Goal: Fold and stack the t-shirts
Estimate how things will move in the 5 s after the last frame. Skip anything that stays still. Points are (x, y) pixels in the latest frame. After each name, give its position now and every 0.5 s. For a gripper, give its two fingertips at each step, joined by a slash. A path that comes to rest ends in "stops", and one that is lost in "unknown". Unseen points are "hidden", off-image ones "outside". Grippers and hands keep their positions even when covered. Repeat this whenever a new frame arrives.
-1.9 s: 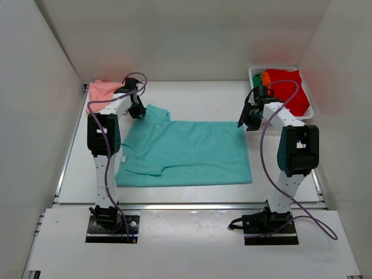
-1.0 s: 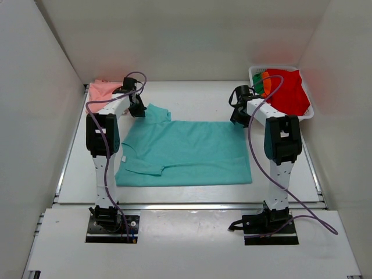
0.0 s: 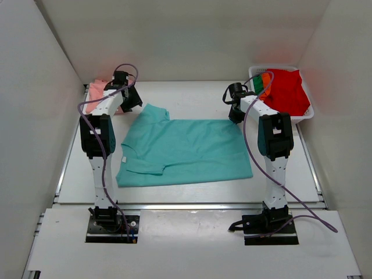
teal t-shirt: (181, 149) (181, 149) (181, 149) (181, 150) (182, 155) (183, 159) (183, 162) stops
robot's left gripper: (132, 110)/(140, 106) (137, 117)/(145, 113) (144, 118)/(144, 118) (139, 116)/(139, 116) (139, 129)/(139, 129) (135, 138)/(135, 138) (134, 149)/(134, 149) (131, 157)/(134, 156) (132, 150)/(136, 148) (140, 165)/(143, 164) (142, 170)/(144, 170)
robot's right gripper: (235, 122)/(237, 123) (235, 122)/(237, 123) (235, 122)/(236, 123) (233, 122)/(235, 122) (238, 130)/(239, 130) (238, 138)/(240, 138) (242, 146)/(243, 146) (240, 150)/(246, 152) (247, 148)/(252, 151) (237, 150)/(243, 153) (239, 141)/(241, 141)

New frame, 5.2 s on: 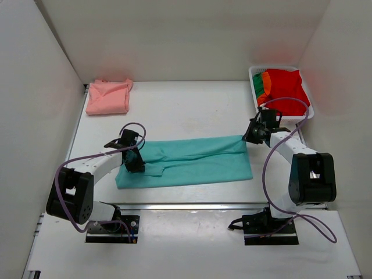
teal t-shirt: (184, 162) (186, 163) (189, 159) (189, 151) (184, 146) (183, 142) (183, 142) (183, 142) (182, 143) (180, 145) (178, 137)
robot's left gripper: (142, 170)/(144, 169) (144, 154)/(147, 153) (150, 150)/(153, 149) (174, 110)/(175, 110) (183, 110)/(185, 110) (173, 84)/(174, 83) (167, 186)/(170, 184) (166, 187)/(172, 184) (171, 191)/(171, 191) (168, 193)/(168, 193) (164, 183)/(164, 183)
robot's right gripper: (243, 138)/(245, 139) (248, 140)/(252, 141) (234, 149)/(236, 149) (217, 179)/(219, 179) (188, 184)/(190, 184) (192, 167)/(200, 165) (217, 171)/(224, 172) (215, 184)/(222, 186) (211, 187)/(219, 189) (209, 188)/(211, 189) (206, 182)/(207, 182)

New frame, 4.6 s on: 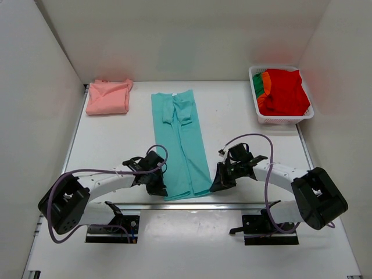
teal t-shirt: (180, 145) (177, 134) (176, 126) (175, 123) (176, 122) (176, 122) (176, 122) (178, 126) (183, 148) (184, 149) (186, 141)
robot's left gripper: (167, 194)/(167, 194) (164, 165)/(164, 165) (160, 135)/(160, 135) (155, 131)/(155, 131) (153, 119)/(156, 115) (153, 144)/(157, 140) (148, 153)/(154, 148) (157, 152)/(157, 152) (158, 183)/(158, 183) (157, 173)/(157, 173) (162, 131)/(162, 131)
robot's right gripper: (210, 190)/(211, 190) (201, 167)/(202, 167) (197, 135)/(198, 136) (195, 124)/(196, 124) (196, 111)/(201, 113) (208, 138)/(214, 141) (198, 149)/(204, 152) (197, 150)/(198, 151) (207, 184)/(209, 185) (210, 174)/(211, 174) (211, 132)/(212, 133)

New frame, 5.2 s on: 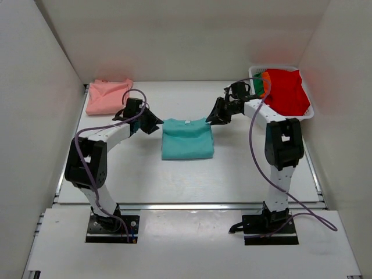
teal t-shirt: (187, 139) (187, 139) (187, 139) (188, 141) (180, 138) (162, 127) (147, 111) (126, 92) (113, 85) (114, 91) (109, 91)
robot's left gripper: (158, 127)/(162, 122) (152, 123)/(158, 118) (158, 141)/(170, 138) (164, 142)/(170, 143) (165, 143)/(165, 143) (147, 110)/(147, 110) (131, 95)/(131, 95) (112, 79)/(112, 79) (96, 74)/(96, 74) (96, 85)/(96, 85) (86, 87)/(86, 87)
robot's right gripper: (207, 121)/(211, 123) (211, 109)/(219, 113) (218, 119)/(226, 123) (223, 118)/(231, 123) (226, 116)/(234, 121) (225, 112)/(233, 116) (217, 117)/(225, 121) (213, 124)/(221, 128) (210, 120)/(217, 124) (210, 122)/(217, 125) (206, 123)/(213, 127)

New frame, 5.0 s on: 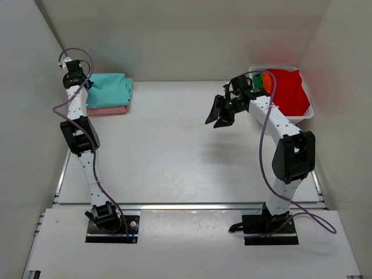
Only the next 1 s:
robot's left gripper: (86, 87)/(86, 87) (76, 89)/(88, 79) (129, 123)/(144, 117)
robot's right gripper: (206, 123)/(213, 127) (203, 122)/(211, 125) (223, 128)/(233, 132)

